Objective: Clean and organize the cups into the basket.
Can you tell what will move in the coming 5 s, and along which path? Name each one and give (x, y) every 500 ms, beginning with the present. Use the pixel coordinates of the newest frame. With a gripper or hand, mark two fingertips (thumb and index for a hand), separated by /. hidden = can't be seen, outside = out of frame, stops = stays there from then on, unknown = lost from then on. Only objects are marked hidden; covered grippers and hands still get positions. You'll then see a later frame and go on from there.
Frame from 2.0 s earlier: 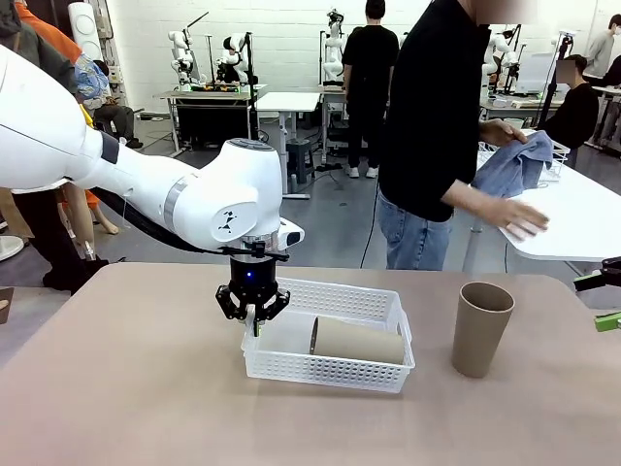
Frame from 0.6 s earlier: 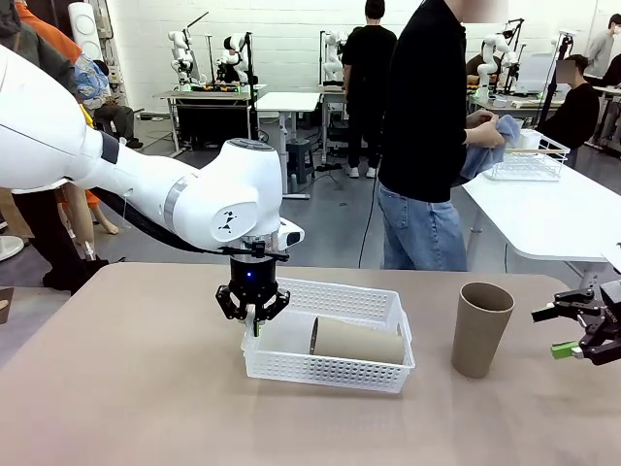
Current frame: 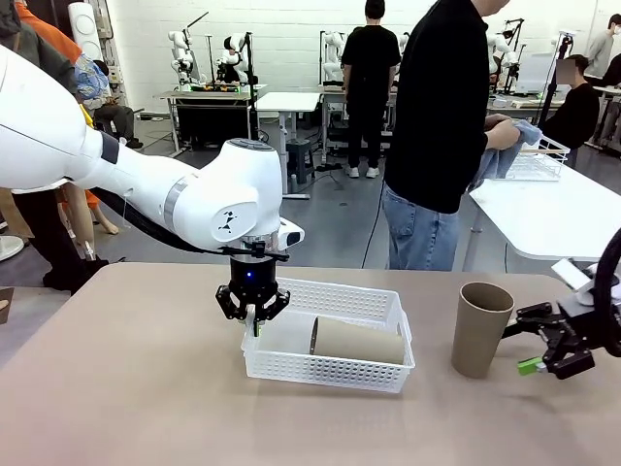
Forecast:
brown cup: (480, 329) (480, 329) (480, 329) (480, 329) (479, 329) (474, 328) (475, 324) (491, 290) (500, 273) (469, 257) (389, 240)
blue cloth: (503, 153) (505, 158) (505, 163) (516, 152) (521, 123) (519, 120) (519, 120) (521, 124) stops
hand on the right: (511, 120)/(520, 134) (517, 117)/(524, 129) (513, 118)/(519, 130) (523, 110)/(532, 127) (510, 97)/(528, 108) (507, 94)/(528, 111) (507, 95)/(529, 111) (510, 97)/(533, 114) (510, 94)/(534, 110) (510, 97)/(537, 110) outside
hand on the left: (508, 117)/(508, 127) (519, 110)/(517, 119) (509, 116)/(510, 125) (518, 100)/(517, 110) (507, 94)/(513, 104) (504, 95)/(510, 105) (504, 96)/(510, 106) (504, 98)/(512, 107) (505, 99)/(512, 108) (505, 100)/(512, 109) outside
robot's right gripper: (504, 334)/(523, 367) (484, 345)/(501, 377) (479, 330)/(493, 361) (475, 331)/(491, 363) (469, 326)/(483, 357) (450, 332)/(464, 358) (453, 340)/(458, 349) (462, 299)/(485, 333) (472, 274)/(496, 308) (449, 262)/(467, 294) (378, 245)/(379, 263)

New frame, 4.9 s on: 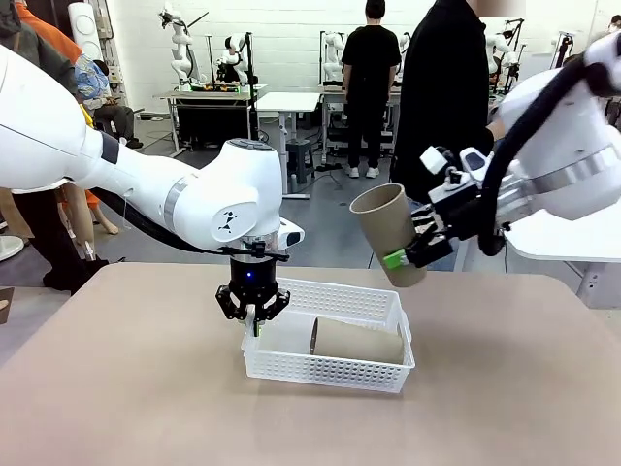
brown cup: (390, 235) (383, 259) (376, 283) (364, 292) (355, 300) (352, 309) (352, 317) stops
mint green cup: hidden hidden hidden hidden hidden hidden hidden hidden (504, 112) (497, 112) (500, 131)
blue cloth: (525, 123) (524, 122) (524, 120) (525, 123) (527, 124) (527, 124) (526, 127) (526, 134) stops
hand on the right: outside outside (512, 98)/(532, 111) outside outside (515, 107)/(534, 119) (519, 107)/(536, 118) (530, 107)/(543, 116) (531, 103)/(539, 110) (532, 99)/(541, 104) (533, 112)/(545, 119)
hand on the left: outside outside outside outside outside outside outside outside (502, 104)/(503, 115) outside (494, 116)/(501, 126)
robot's right gripper: (383, 244)/(385, 263) (369, 261)/(368, 277) (370, 292)/(372, 310) (360, 300)/(363, 320) (351, 306)/(353, 327) (353, 305)/(355, 330) (355, 288)/(357, 310) (436, 214)/(451, 236) (567, 225)/(589, 251) (559, 239)/(575, 261) (527, 240)/(538, 261)

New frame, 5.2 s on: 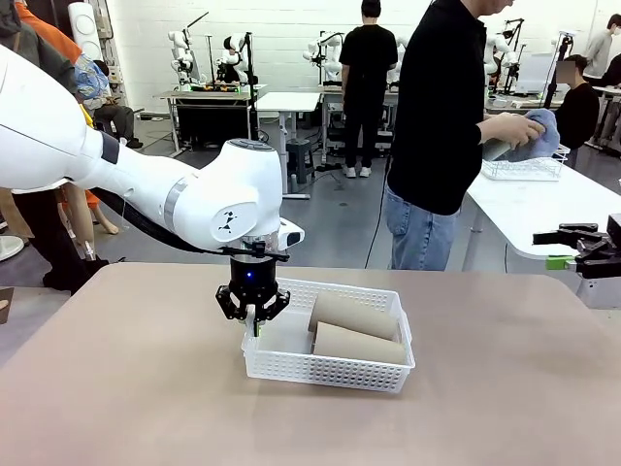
mint green cup: (504, 144) (523, 174) (475, 275) (472, 309) (471, 322) stops
blue cloth: (530, 138) (529, 150) (525, 165) (519, 160) (510, 143) (501, 133) (496, 132) (508, 131) (514, 131) (514, 140) (513, 148)
hand on the right: (531, 121)/(544, 130) (534, 153)/(549, 167) (495, 231)/(482, 251) (489, 262)/(461, 267) (501, 185)/(493, 198) (507, 123)/(517, 140) (502, 120)/(512, 128) (520, 116)/(534, 120) (531, 117)/(541, 119) (542, 109)/(553, 112) (554, 101)/(564, 105)
hand on the left: (494, 116)/(501, 126) (523, 136)/(515, 141) (523, 151)/(515, 147) (518, 147)/(510, 143) (505, 125)/(499, 129) (492, 112)/(490, 121) (483, 114)/(487, 122) (504, 111)/(499, 120) (506, 111)/(501, 119) (506, 114)/(504, 123) (506, 117)/(507, 127)
robot's right gripper: (534, 240)/(545, 262) (537, 240)/(549, 262) (537, 240)/(549, 262) (537, 240)/(549, 262) (537, 240)/(549, 262) (537, 240)/(549, 262) (537, 241)/(549, 263) (522, 287)/(535, 310) (506, 308)/(519, 334) (484, 312)/(501, 339) (480, 314)/(498, 340)

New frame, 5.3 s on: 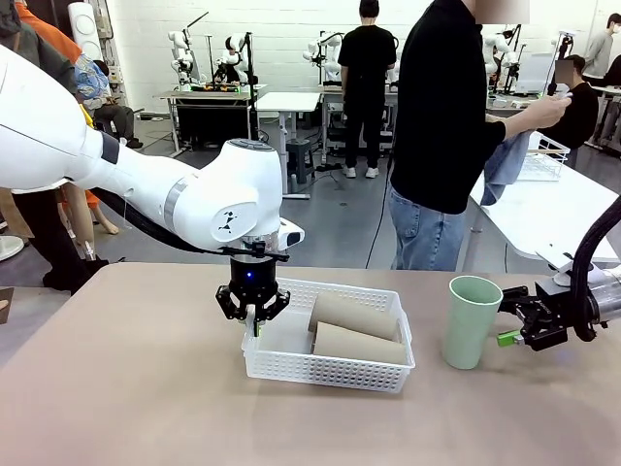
mint green cup: (471, 322) (471, 322) (471, 322) (471, 322) (471, 322) (476, 281) (482, 237) (486, 220) (427, 226) (398, 259) (387, 259)
blue cloth: (512, 153) (540, 153) (568, 153) (558, 187) (549, 210) (553, 210) (553, 210) (553, 211) (559, 211) (555, 208) (555, 204)
hand on the right: (561, 96)/(571, 101) (576, 112)/(584, 120) (591, 128)/(598, 140) (566, 172)/(571, 187) (573, 205)/(579, 218) (604, 213)/(608, 227) (583, 203)/(588, 216) (552, 191)/(561, 202) (555, 202)/(565, 213) (559, 194)/(564, 205) (568, 191)/(576, 199)
hand on the left: (506, 119)/(508, 129) (521, 115)/(522, 127) (536, 111)/(536, 125) (523, 141)/(520, 151) outside outside outside (535, 178)/(537, 185) outside outside outside
robot's right gripper: (480, 314)/(498, 341) (470, 320)/(489, 346) (460, 327)/(479, 353) (448, 322)/(466, 347) (447, 330)/(456, 344) (453, 292)/(461, 314) (465, 224)/(466, 245) (466, 225)/(467, 246) (415, 233)/(431, 263) (385, 273)/(407, 300) (382, 270)/(398, 294)

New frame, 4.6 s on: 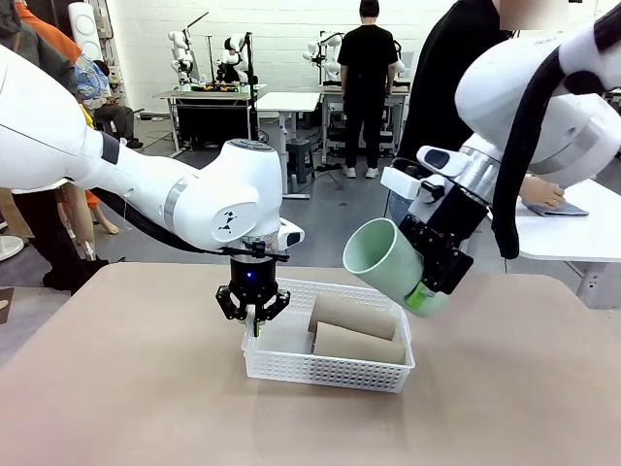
mint green cup: (394, 267) (385, 256) (383, 266) (383, 281) (368, 297) (362, 302) (362, 306) stops
hand on the right: (560, 191)/(564, 202) (570, 191)/(579, 198) outside outside (464, 240)/(456, 249) (466, 239)/(456, 249) (472, 245)/(460, 254) (479, 252)/(464, 261) (482, 254)/(465, 262) (482, 253)/(464, 260) (479, 252)/(461, 259)
robot's right gripper: (386, 279)/(408, 304) (381, 267)/(395, 290) (378, 265)/(392, 288) (389, 286)/(395, 307) (370, 309)/(372, 328) (366, 307)/(368, 327) (370, 310)/(372, 331) (369, 305)/(372, 328) (373, 280)/(377, 304) (455, 208)/(463, 234) (501, 260)/(515, 290)

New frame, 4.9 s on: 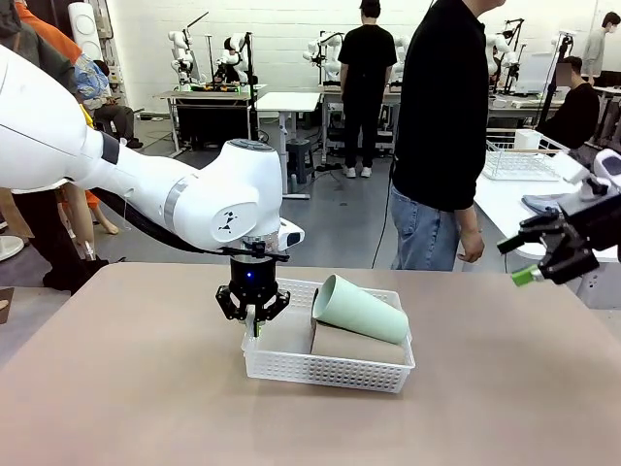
brown cup: (357, 349) (357, 349) (357, 349) (357, 349) (357, 349) (357, 349) (357, 349) (357, 349) (357, 349) (355, 348) (342, 346)
white plastic basket: (328, 337) (328, 337) (328, 337) (328, 337) (328, 337) (328, 337) (328, 337) (328, 337) (328, 337) (325, 336) (313, 334)
robot's right gripper: (501, 252)/(514, 280) (499, 257)/(513, 290) (500, 260)/(514, 292) (500, 260)/(514, 292) (501, 258)/(514, 289) (565, 296)/(560, 296) (594, 307)/(587, 298) (608, 305)/(615, 281) outside outside outside

